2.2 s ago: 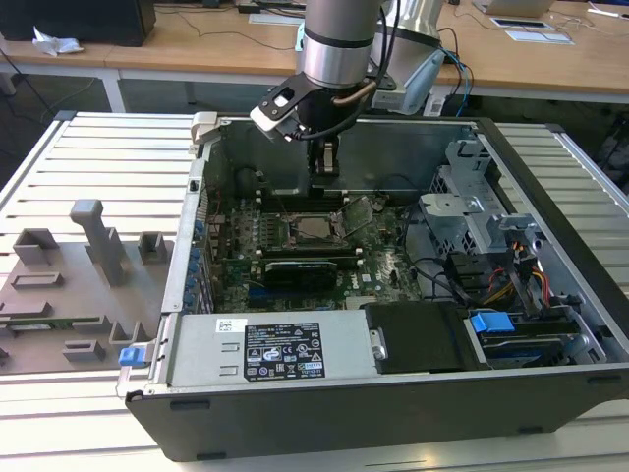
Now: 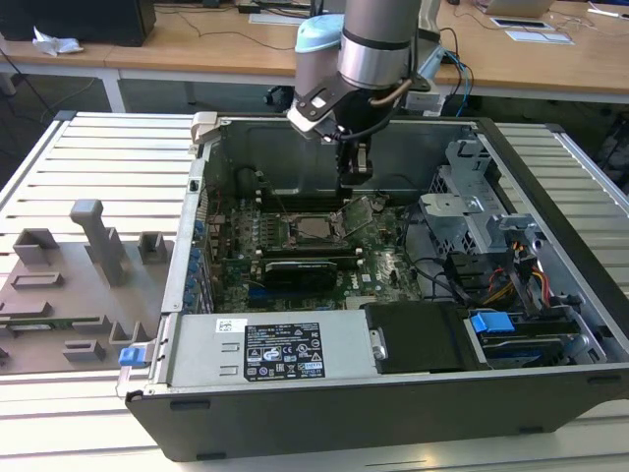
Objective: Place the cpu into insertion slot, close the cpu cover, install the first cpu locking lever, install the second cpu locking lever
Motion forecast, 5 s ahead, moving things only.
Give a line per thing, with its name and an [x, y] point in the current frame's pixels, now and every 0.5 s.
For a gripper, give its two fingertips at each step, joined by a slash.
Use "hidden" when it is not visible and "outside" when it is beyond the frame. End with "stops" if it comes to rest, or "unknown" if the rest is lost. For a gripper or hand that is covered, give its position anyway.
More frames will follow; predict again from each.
gripper: [341, 197]/[341, 197] [352, 197]/[352, 197] [363, 196]/[363, 196] [366, 197]/[366, 197] [366, 201]/[366, 201] [366, 204]/[366, 204] [369, 199]/[369, 199] [377, 199]/[377, 199] [387, 198]/[387, 198] [395, 198]/[395, 198] [397, 199]/[396, 199]

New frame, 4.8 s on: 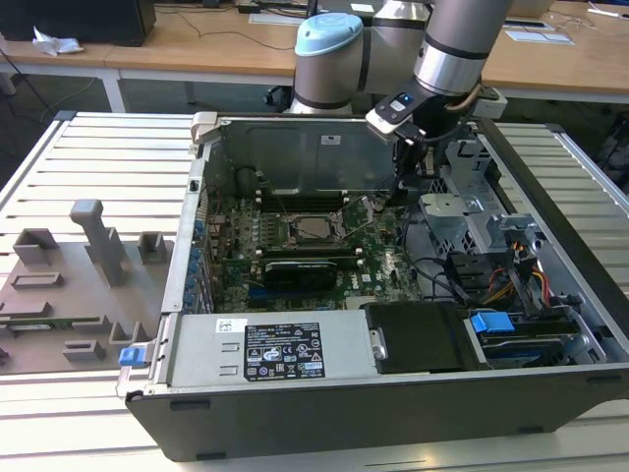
metal CPU socket cover: [356, 216] [356, 216] [356, 216] [356, 216] [355, 216] [353, 215] [349, 215] [345, 215] [341, 214] [339, 214] [336, 214]
gripper: [397, 198]/[397, 198] [396, 201]/[396, 200] [391, 205]/[391, 205] [384, 207]/[384, 206] [378, 207]/[378, 207] [373, 207]/[373, 207] [368, 207]/[368, 207] [363, 208]/[363, 207] [359, 208]/[359, 207] [355, 208]/[355, 207] [349, 208]/[349, 207]

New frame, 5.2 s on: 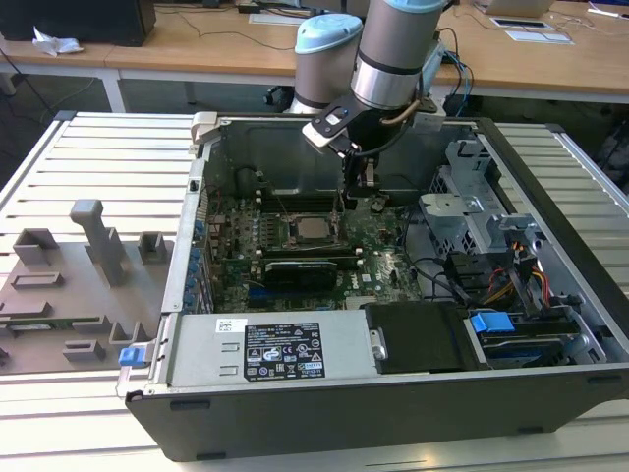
metal CPU socket cover: [335, 214] [325, 221] [316, 227] stops
gripper: [348, 208]/[348, 207] [342, 208]/[342, 207] [338, 208]/[338, 207] [333, 208]/[333, 207] [328, 208]/[328, 207] [323, 208]/[323, 207] [318, 208]/[318, 207] [312, 208]/[312, 207] [309, 208]/[308, 207] [306, 208]/[306, 207] [302, 208]/[302, 207]

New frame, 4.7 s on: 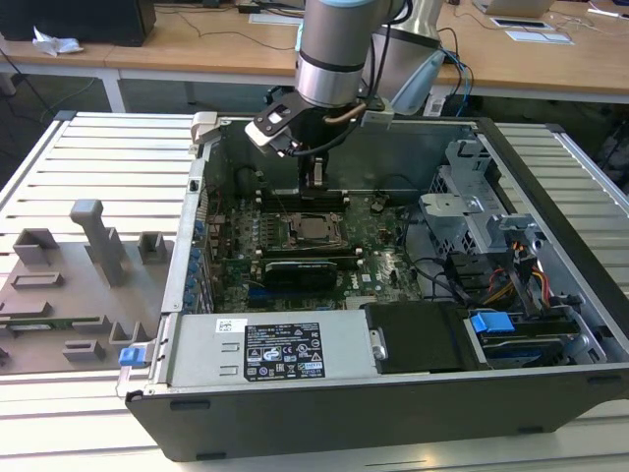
gripper: [304, 208]/[304, 207] [299, 208]/[299, 207] [294, 211]/[294, 211] [294, 218]/[294, 218] [294, 224]/[294, 223] [293, 226]/[293, 226] [293, 227]/[293, 227] [298, 228]/[298, 227] [298, 224]/[298, 224] [299, 226]/[299, 226] [310, 227]/[310, 226]

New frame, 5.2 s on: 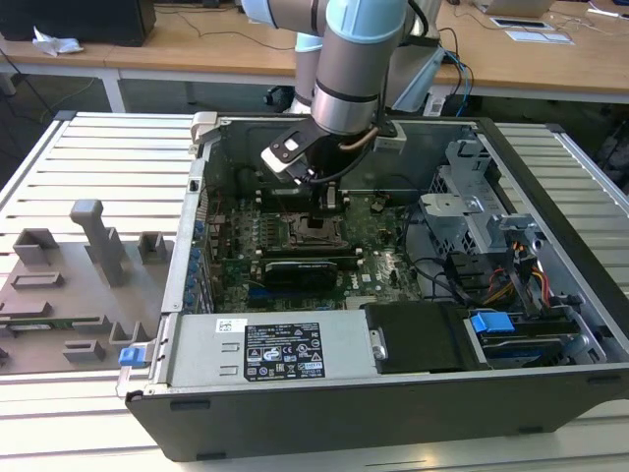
gripper: [316, 226]/[316, 226] [321, 225]/[321, 225] [321, 220]/[321, 219] [322, 214]/[322, 214] [323, 201]/[323, 201] stops

